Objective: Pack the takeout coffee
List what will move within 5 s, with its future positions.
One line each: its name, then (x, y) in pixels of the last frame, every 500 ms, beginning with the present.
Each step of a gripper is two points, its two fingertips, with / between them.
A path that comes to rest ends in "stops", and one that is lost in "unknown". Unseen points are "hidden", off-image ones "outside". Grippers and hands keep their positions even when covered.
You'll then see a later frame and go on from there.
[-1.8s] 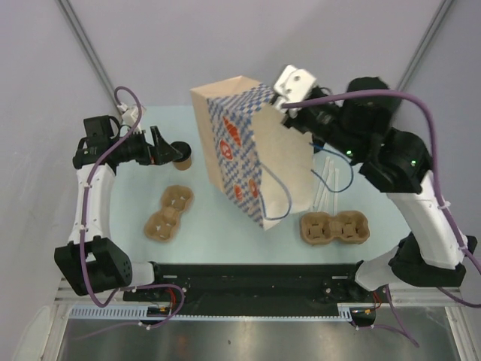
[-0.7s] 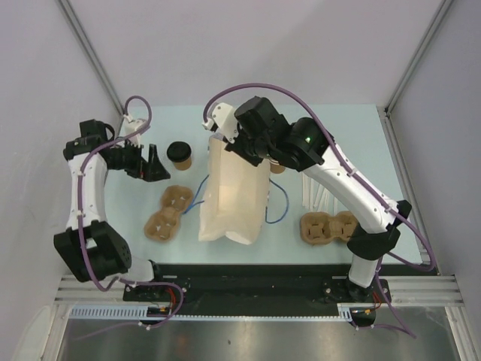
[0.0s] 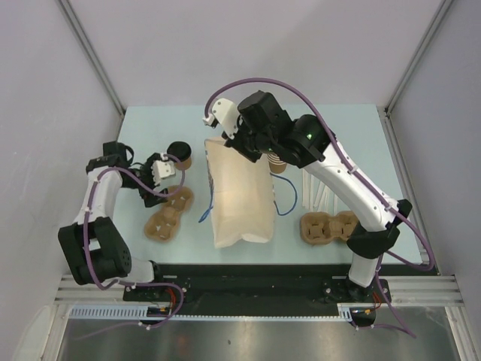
checkered paper bag with blue handles: (240, 190) (240, 188) (240, 184) (240, 181) (240, 178) (240, 174) (239, 169) (240, 168) (240, 172) (240, 176) (240, 179)
brown pulp cup carrier: (168, 213) (168, 213) (168, 213) (169, 210) (169, 191) (161, 149) (154, 114) (181, 126) (223, 154) (234, 164) (238, 175)
robot's left gripper: (164, 176)/(169, 199) (178, 177)/(177, 195) (183, 185)/(180, 198) (182, 189)/(182, 189) (167, 173)/(167, 173) (139, 125)/(139, 125) (110, 86)/(110, 86) (142, 89)/(142, 89) (203, 124)/(203, 124) (224, 139)/(224, 139) (233, 154)/(233, 154)
robot's right gripper: (239, 146)/(239, 146) (237, 147)/(237, 147) (240, 145)/(240, 145) (240, 145)/(240, 145) (244, 141)/(244, 141) (248, 139)/(248, 139) (246, 138)/(246, 138) (244, 135)/(244, 135) (238, 139)/(238, 139) (236, 139)/(236, 139) (232, 141)/(232, 141)

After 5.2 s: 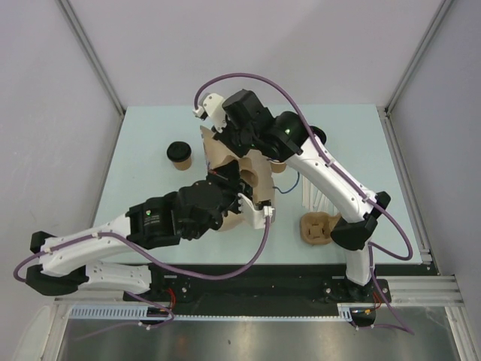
checkered paper bag with blue handles: (239, 180) (236, 183) (235, 183) (234, 183) (234, 184) (234, 184) (231, 186) (217, 193) (202, 200) stops
brown pulp cup carrier: (240, 179) (236, 184) (234, 185) (233, 186) (232, 187) (231, 190) (230, 199) (220, 208) (209, 218) stops
robot's left gripper: (236, 162)/(237, 162) (228, 160)/(228, 161) (224, 162)/(224, 162) (225, 163)/(225, 164) (224, 160)/(225, 170) (221, 155)/(225, 175) (217, 155)/(222, 177) (223, 167)/(226, 190) (222, 174)/(225, 198) (210, 153)/(219, 185) (161, 115)/(189, 141)
robot's right gripper: (230, 143)/(230, 143) (227, 146)/(227, 146) (225, 148)/(225, 148) (224, 149)/(224, 149) (224, 149)/(224, 149) (224, 147)/(224, 147) (223, 147)/(223, 147) (223, 151)/(223, 151) (221, 153)/(221, 153) (225, 151)/(225, 151) (230, 151)/(230, 151)

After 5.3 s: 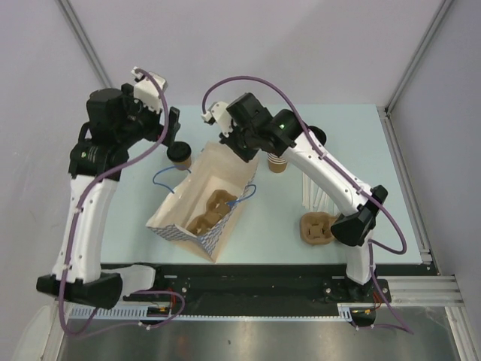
checkered paper bag with blue handles: (204, 202) (216, 199) (230, 201) stops
brown pulp cup carrier: (211, 215) (219, 211) (229, 215) stops
robot's left gripper: (150, 109)/(179, 124) (151, 134)/(175, 139) (158, 139)/(181, 143) (162, 141)/(185, 144) (167, 145)/(188, 148) stops
robot's right gripper: (239, 153)/(239, 153) (255, 162)/(255, 162) (271, 168)/(271, 168) (276, 172)/(280, 166) (267, 175)/(286, 152) (267, 171)/(286, 149) (268, 170)/(287, 147) (268, 168)/(287, 146) (267, 167)/(286, 145) (264, 166)/(282, 144) (262, 164)/(281, 142)

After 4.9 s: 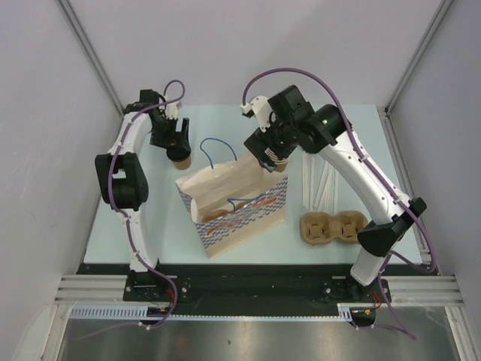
brown coffee cup with black lid: (180, 155) (180, 155) (180, 155) (178, 155) (176, 156) (172, 148) (167, 135) (164, 129) (163, 148) (167, 166) (167, 168)
robot's left gripper: (169, 148)/(189, 149) (170, 148)/(189, 149) (169, 148)/(189, 150) (167, 150)/(187, 150) (167, 151)/(185, 151) (163, 145)/(182, 147) (155, 123)/(174, 133) (148, 114)/(168, 127) (153, 144)/(171, 148) (159, 158)/(175, 162) (158, 161)/(175, 165)
robot's right gripper: (262, 164)/(281, 143) (262, 164)/(280, 142) (261, 162)/(279, 140) (259, 160)/(278, 138) (258, 159)/(277, 137) (256, 155)/(274, 132) (252, 149)/(269, 126) (245, 149)/(257, 124) (241, 146)/(254, 120) (245, 150)/(260, 127) (245, 146)/(261, 123)

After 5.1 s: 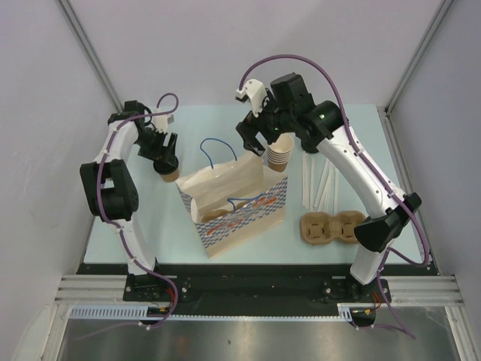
checkered paper bag with blue handles: (233, 203) (233, 203) (233, 203) (233, 203) (233, 203) (233, 203) (233, 203) (231, 203) (223, 188) (219, 196) (214, 194)
brown pulp cup carrier: (231, 217) (231, 217) (231, 217) (231, 217) (231, 217) (231, 217) (231, 217) (231, 216) (219, 193) (217, 202) (214, 204)
brown coffee cup with black lid: (167, 168) (167, 168) (167, 168) (165, 167) (163, 154) (162, 140) (166, 137) (167, 138) (161, 137) (158, 149) (171, 167)
robot's left gripper: (158, 161)/(175, 164) (156, 160)/(176, 164) (155, 161)/(175, 165) (155, 162)/(172, 164) (152, 154)/(170, 157) (149, 132)/(168, 139) (152, 131)/(169, 138) (152, 133)/(169, 141) (144, 130)/(164, 145) (141, 140)/(163, 161) (153, 158)/(171, 182)
robot's right gripper: (245, 146)/(261, 123) (245, 146)/(261, 123) (246, 146)/(262, 123) (246, 146)/(263, 123) (246, 147)/(261, 123) (234, 168)/(237, 140) (239, 173)/(238, 153) (240, 163)/(240, 162) (244, 152)/(244, 152) (241, 162)/(241, 162) (237, 159)/(237, 159)

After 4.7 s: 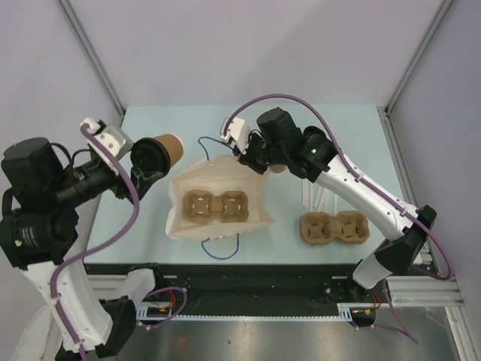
checkered paper bag with blue handles: (218, 199) (212, 191) (210, 198) (208, 201) (206, 202) (205, 205) (205, 205) (204, 205) (207, 205) (211, 201) (207, 197)
brown coffee cup with black lid: (157, 154) (179, 174) (186, 192) hidden hidden hidden hidden hidden hidden hidden hidden
robot's left gripper: (139, 145)/(162, 169) (164, 164)/(178, 188) (176, 180)/(187, 204) (184, 187)/(192, 211) (187, 191)/(193, 216) (195, 194)/(198, 219) (211, 192)/(214, 217) (219, 193)/(224, 217) (223, 195)/(228, 218) (223, 193)/(229, 215) (218, 191)/(225, 211)
robot's right gripper: (240, 161)/(240, 161) (233, 158)/(233, 158) (227, 164)/(227, 164) (224, 168)/(224, 168) (224, 168)/(224, 168) (223, 169)/(223, 169) (223, 170)/(223, 170) (222, 171)/(222, 171) (227, 174)/(227, 174) (228, 166)/(228, 166) (220, 158)/(221, 156)

